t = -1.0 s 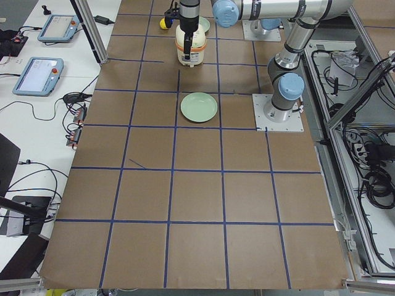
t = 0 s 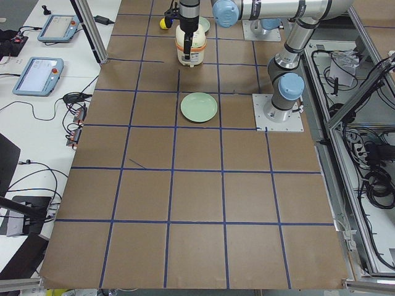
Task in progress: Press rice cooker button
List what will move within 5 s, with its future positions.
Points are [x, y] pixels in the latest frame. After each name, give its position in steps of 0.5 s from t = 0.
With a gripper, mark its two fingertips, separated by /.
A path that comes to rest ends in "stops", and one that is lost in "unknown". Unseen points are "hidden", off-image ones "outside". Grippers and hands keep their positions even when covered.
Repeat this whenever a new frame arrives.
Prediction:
robot's right gripper: outside outside outside outside outside [184, 9]/[184, 9] [185, 17]/[185, 17] [185, 22]/[185, 22] [185, 23]/[185, 23] [186, 25]/[186, 24] [187, 26]/[187, 26]

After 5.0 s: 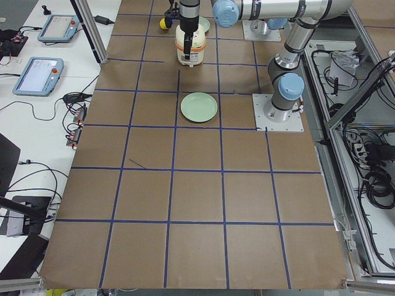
robot's right gripper: [187, 26]/[187, 26] [187, 25]/[187, 25] [183, 22]/[183, 19] [180, 13]/[180, 5] [179, 4]/outside outside outside outside outside outside outside

